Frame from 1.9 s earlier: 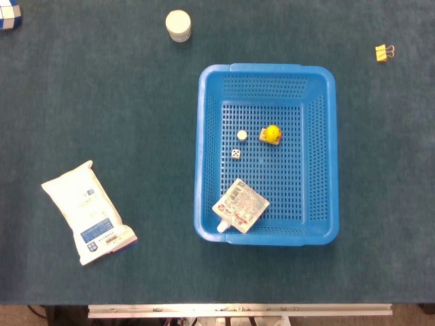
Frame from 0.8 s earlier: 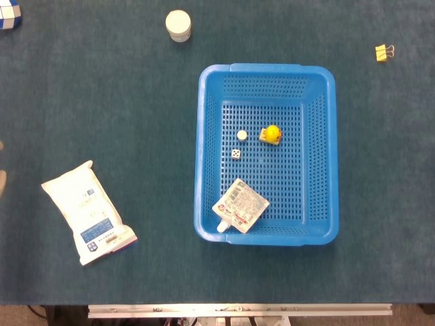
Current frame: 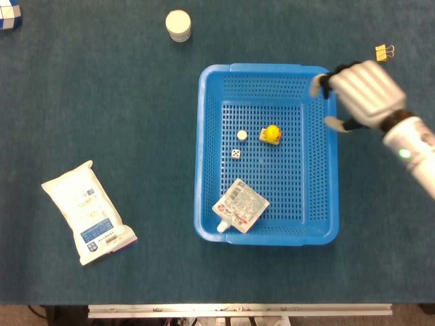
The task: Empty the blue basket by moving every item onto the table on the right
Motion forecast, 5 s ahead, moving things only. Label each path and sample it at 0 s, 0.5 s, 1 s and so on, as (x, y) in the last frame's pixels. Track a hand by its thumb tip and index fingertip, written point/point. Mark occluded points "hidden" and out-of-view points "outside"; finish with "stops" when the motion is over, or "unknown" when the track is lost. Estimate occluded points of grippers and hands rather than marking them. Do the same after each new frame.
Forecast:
yellow rubber duck: (273, 134) (273, 134) (273, 134) (272, 134) (271, 134) (271, 120) (358, 98) (423, 118) (418, 136) (417, 151) (414, 156)
left robot hand: outside outside outside outside outside outside outside (11, 166)/(10, 139) (15, 169)/(14, 143) (13, 170)/(12, 143) (5, 172)/(4, 145)
right robot hand: (327, 120)/(313, 93) (288, 136)/(273, 113) (279, 139)/(265, 122) (275, 140)/(261, 124) (273, 141)/(261, 126) (274, 129)/(263, 113) (358, 109)/(351, 88) (423, 129)/(419, 108) (412, 140)/(402, 118) (368, 128)/(355, 105) (311, 127)/(295, 107)

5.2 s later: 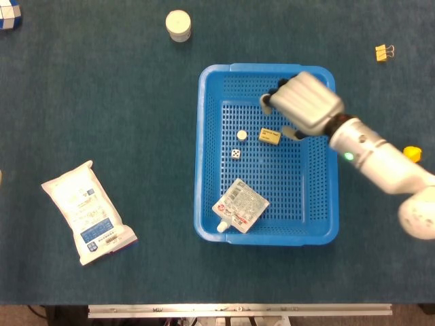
small white stopper: (242, 135) (242, 135) (242, 135) hidden hidden hidden (329, 93) (369, 106) (381, 124) (371, 139) (370, 147)
left robot hand: (0, 174)/(0, 146) (2, 173)/(0, 145) outside outside outside outside (0, 168)/(0, 141) (4, 166)/(2, 139) (5, 166)/(2, 139) (3, 166)/(0, 139) (1, 165)/(0, 138)
right robot hand: (285, 130)/(267, 111) (261, 139)/(245, 126) (250, 139)/(234, 127) (245, 139)/(232, 128) (245, 139)/(236, 130) (246, 134)/(237, 124) (315, 105)/(306, 94) (372, 111)/(364, 99) (386, 127)/(373, 110) (364, 126)/(345, 104) (313, 125)/(295, 108)

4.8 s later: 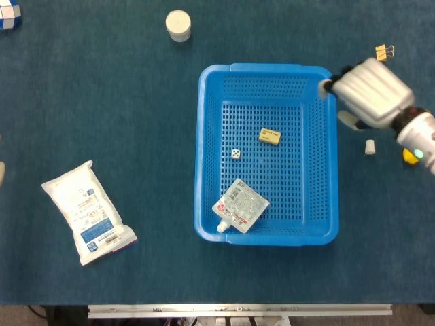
white die: (236, 154) (236, 154) (236, 154) hidden hidden hidden hidden (285, 111) (354, 98) (379, 107) (360, 107)
right robot hand: (341, 115)/(323, 96) (271, 140)/(252, 127) (243, 156)/(227, 144) (240, 157)/(223, 145) (239, 158)/(223, 148) (239, 158)/(227, 149) (246, 152)/(237, 143) (282, 122)/(272, 110) (357, 104)/(348, 91) (383, 113)/(374, 100) (367, 120)/(350, 98)

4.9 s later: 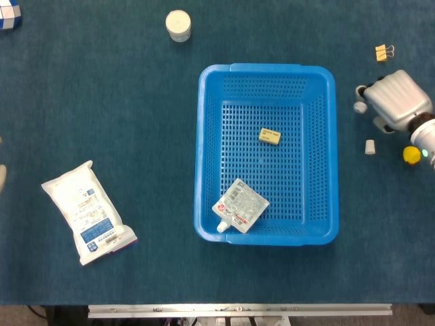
white die: (360, 107) hidden (332, 94) stops
tan eraser: (270, 137) (267, 137) (267, 137) (267, 137) (260, 145) (258, 147) (257, 147) hidden hidden hidden hidden
spouted drink pouch: (240, 206) (239, 206) (241, 199) (241, 198) stops
right robot hand: (377, 120)/(360, 99) (330, 120)/(309, 96) (280, 134)/(255, 113) (276, 138)/(258, 123) (264, 151)/(247, 137) (260, 155)/(239, 141) (261, 154)/(244, 140) (260, 155)/(244, 140) (259, 156)/(244, 142) (257, 154)/(244, 141) (259, 142)/(247, 129)

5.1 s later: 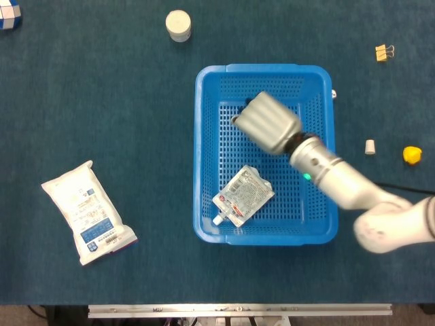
tan eraser: hidden (349, 94) (394, 111) (360, 154) (358, 166) hidden (358, 166) stops
spouted drink pouch: (243, 196) (243, 196) (243, 196) (243, 196) (243, 196) (243, 196) (243, 196) (243, 196) (243, 196) (241, 195) (248, 183)
right robot hand: (260, 139)/(247, 125) (353, 104)/(339, 86) (396, 121)/(385, 103) (374, 133)/(343, 98) (339, 139)/(307, 111) (298, 177)/(251, 145) (275, 196)/(220, 164) (262, 204)/(215, 173) (259, 205)/(215, 175) (256, 205)/(215, 175) (265, 193)/(236, 168)

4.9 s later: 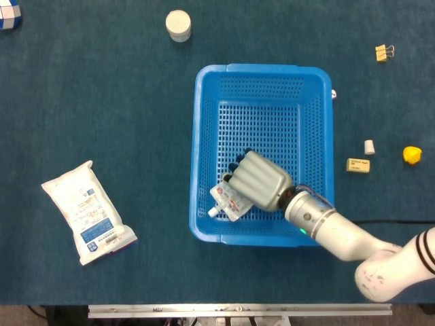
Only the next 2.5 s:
spouted drink pouch: (238, 193) (288, 142) (363, 102) (408, 94) (405, 96) (424, 100)
right robot hand: (254, 202)/(225, 179) (309, 154)/(281, 122) (387, 117)/(365, 78) (433, 111)/(413, 65) (427, 107)/(404, 55) outside

